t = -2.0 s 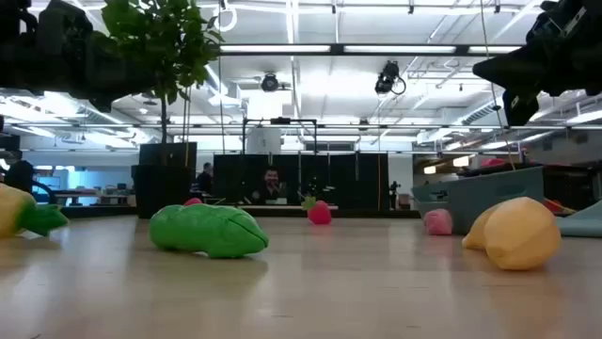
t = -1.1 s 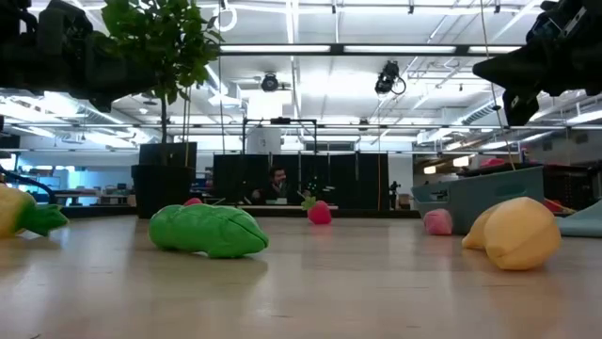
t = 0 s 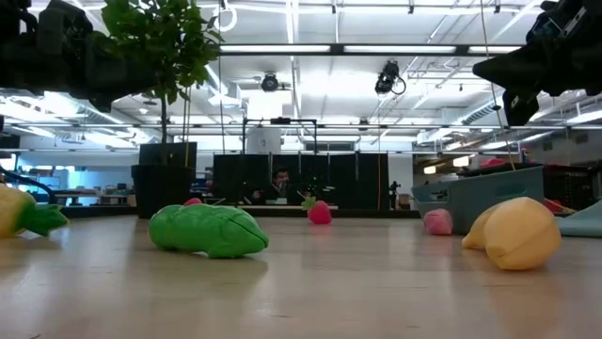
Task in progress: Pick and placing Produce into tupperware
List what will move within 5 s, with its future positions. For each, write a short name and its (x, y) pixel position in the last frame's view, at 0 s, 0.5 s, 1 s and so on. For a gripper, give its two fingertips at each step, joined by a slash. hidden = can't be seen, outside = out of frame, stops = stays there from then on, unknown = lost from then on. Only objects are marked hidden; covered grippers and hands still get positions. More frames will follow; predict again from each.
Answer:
gray-blue plastic basket: (478, 201) (478, 201) (478, 201) (478, 201) (478, 201) (473, 201) (450, 203) (440, 204) stops
pink plush peach: (437, 222) (437, 222) (437, 222) (437, 222) (437, 222) (433, 222) (411, 222) (403, 221) stops
robot's left gripper: (158, 83)/(156, 77) (158, 83)/(156, 77) (158, 82)/(156, 76) (158, 71)/(156, 64) (157, 55)/(154, 47) (156, 55)/(154, 46) (156, 54)/(154, 46) (156, 54)/(154, 43) (157, 59)/(154, 53) (155, 43)/(150, 35) (172, 56)/(168, 42)
robot's right gripper: (474, 70)/(474, 70) (473, 70)/(473, 70) (475, 74)/(475, 74) (524, 155)/(524, 155) (524, 194)/(524, 194) (502, 196)/(502, 196) (471, 184)/(471, 184) (469, 178)/(469, 178) (462, 175)/(462, 175) (455, 170)/(455, 170) (433, 133)/(436, 140)

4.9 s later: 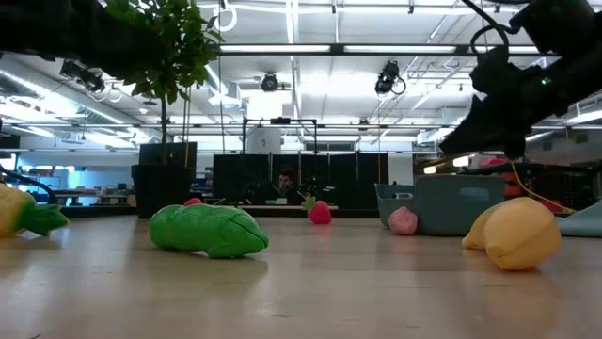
red plush tomato: (194, 210) (194, 210) (194, 210) (194, 210) (194, 210) (194, 210) (194, 210) (195, 210) (228, 173) (269, 128) (356, 163)
robot's left gripper: (170, 53)/(165, 42) (177, 87)/(177, 75) (182, 151)/(186, 146) (175, 190)/(181, 192) (182, 199)/(187, 203) (185, 204)/(190, 208) (189, 217)/(195, 223) (195, 218)/(202, 223) (210, 209)/(217, 211) (272, 145)/(279, 135) (365, 110)/(378, 99)
robot's right gripper: (439, 146)/(442, 150) (410, 72)/(417, 88) (407, 65)/(414, 82) (406, 68)/(415, 84) stops

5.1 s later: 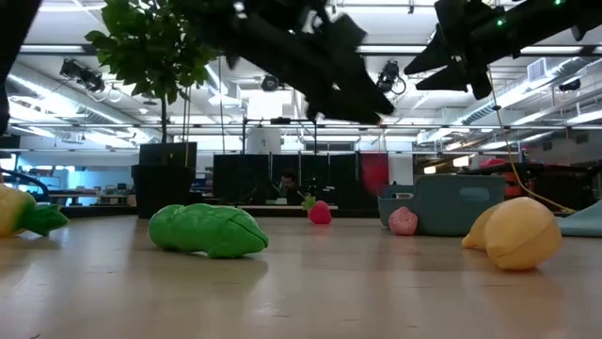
red plush tomato: (375, 174) (149, 209) (85, 209) (62, 209) (75, 209) (76, 209) (81, 209) stops
red plush strawberry: (317, 211) (317, 211) (317, 211) (317, 211) (317, 211) (316, 211) (313, 210) (314, 211) (322, 208) (354, 190) (397, 165)
robot's left gripper: (383, 122)/(397, 113) (402, 162)/(415, 159) (359, 191)/(368, 195) (312, 191)/(317, 195) (320, 189)/(326, 190) (320, 193)/(327, 193) (318, 210)/(326, 212) (313, 212)/(320, 214) (318, 210)/(325, 212) (367, 168)/(374, 167) (403, 148)/(412, 145)
robot's right gripper: (404, 73)/(415, 86) (404, 75)/(415, 88) (407, 81)/(417, 93) (411, 91)/(422, 103) (414, 98)/(426, 110) stops

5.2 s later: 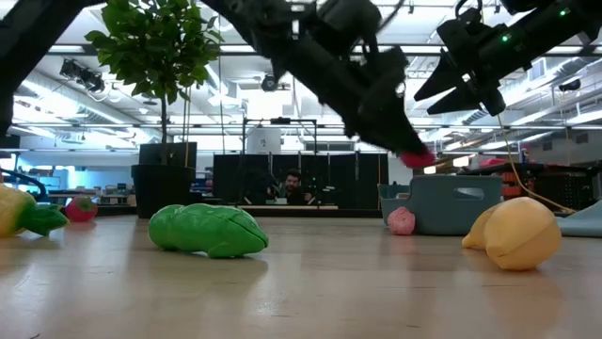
green plush pea pod: (208, 231) (208, 231) (208, 231) (208, 231) (208, 231) (208, 231) (208, 231) (208, 231) (208, 231) (214, 230) (244, 227)
robot's left gripper: (414, 157)/(425, 155) (423, 190)/(436, 190) (426, 176)/(441, 175) (354, 125)/(351, 117) (250, 115)/(243, 100) (184, 184)/(157, 174) (234, 183)/(198, 170) (244, 186)/(188, 172) (250, 202)/(204, 197) (225, 235)/(175, 239) (235, 231)/(215, 235)
robot's right gripper: (415, 99)/(427, 112) (414, 98)/(426, 111) (414, 98)/(426, 111) (414, 99)/(426, 110) (416, 101)/(428, 113) (424, 111)/(436, 123) stops

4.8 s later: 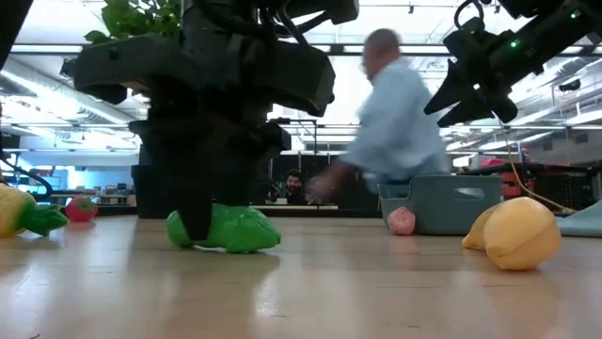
pink plush peach: (401, 221) (389, 219) (378, 217) (372, 216) (372, 216) (372, 216) hidden hidden hidden (372, 216) (372, 216)
green plush pea pod: (223, 228) (276, 225) (329, 221) (360, 219) (360, 219) (360, 219) (361, 219) (358, 219) (358, 219) (375, 183) (406, 148)
robot's left gripper: (234, 235)/(201, 240) (306, 165)/(295, 171) (370, 116)/(370, 118) (359, 160)/(349, 164) (348, 197)/(316, 205) (361, 199)/(331, 210) (379, 200)/(346, 212) (377, 222)/(346, 234) (375, 227)/(351, 238) (387, 194)/(371, 204) (425, 136)/(414, 148)
robot's right gripper: (425, 113)/(437, 124) (425, 113)/(437, 124) (425, 113)/(437, 124) (426, 115)/(438, 125) (428, 119)/(439, 129) (429, 123)/(441, 132) stops

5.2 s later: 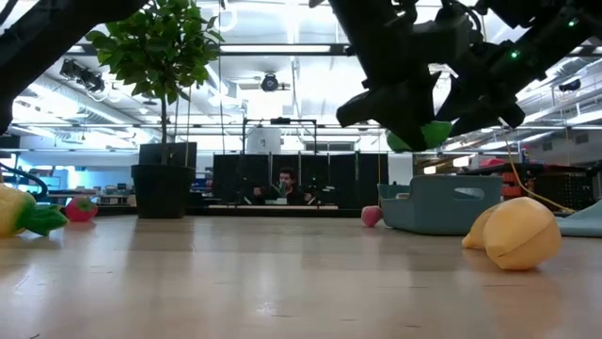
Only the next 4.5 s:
green plush pea pod: (420, 137) (448, 132) hidden hidden hidden hidden hidden hidden hidden hidden
robot's left gripper: (432, 138)/(424, 148) (464, 131)/(462, 136) (461, 187)/(462, 195) (452, 155)/(449, 165) (300, 49)/(294, 63) (251, 24)/(255, 17) (259, 81)/(256, 71) (303, 128)/(299, 119) (306, 125)/(304, 117) (306, 125)/(306, 116)
robot's right gripper: (432, 127)/(446, 136) (437, 130)/(452, 130) (451, 126)/(468, 123) (450, 127)/(467, 124) (446, 124)/(452, 136) (546, 85)/(545, 118) outside outside outside outside

